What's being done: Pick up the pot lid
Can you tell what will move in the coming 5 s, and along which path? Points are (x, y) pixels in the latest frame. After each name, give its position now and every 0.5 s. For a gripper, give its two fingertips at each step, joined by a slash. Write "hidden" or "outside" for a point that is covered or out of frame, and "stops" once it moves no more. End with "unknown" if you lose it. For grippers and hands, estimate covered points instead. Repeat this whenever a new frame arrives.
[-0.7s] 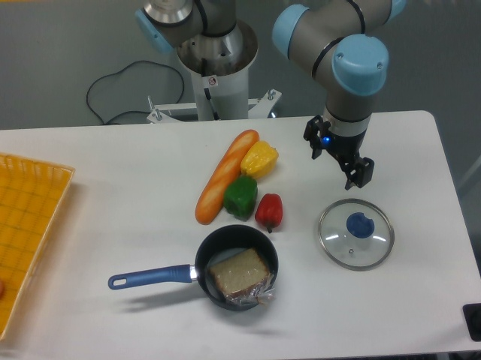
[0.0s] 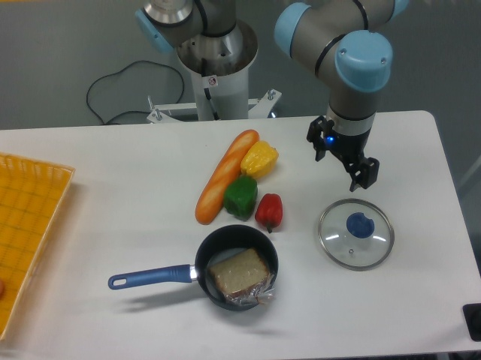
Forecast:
gripper: (352, 187)/(320, 160) (362, 202)/(329, 175) (373, 224)/(339, 197) (385, 241)/(350, 215) (401, 236)/(366, 210) (397, 228)/(362, 203) (387, 227)/(354, 202) (383, 232)/(350, 207) (378, 236)/(346, 211) stops

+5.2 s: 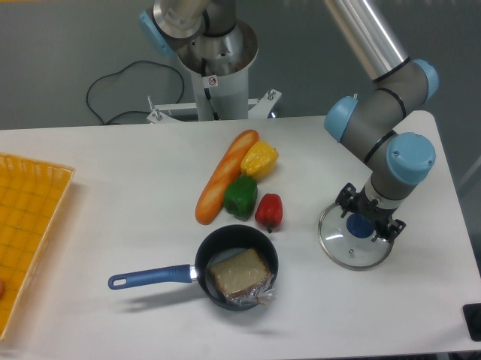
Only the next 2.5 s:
glass pot lid with blue knob: (356, 234) (356, 234) (356, 233) (354, 226) (351, 215) (349, 207)
gripper: (375, 238)/(345, 215) (368, 236)/(348, 221) (364, 233)/(352, 224) (366, 227)/(353, 217) (358, 209)/(345, 200) (356, 204)/(344, 194)

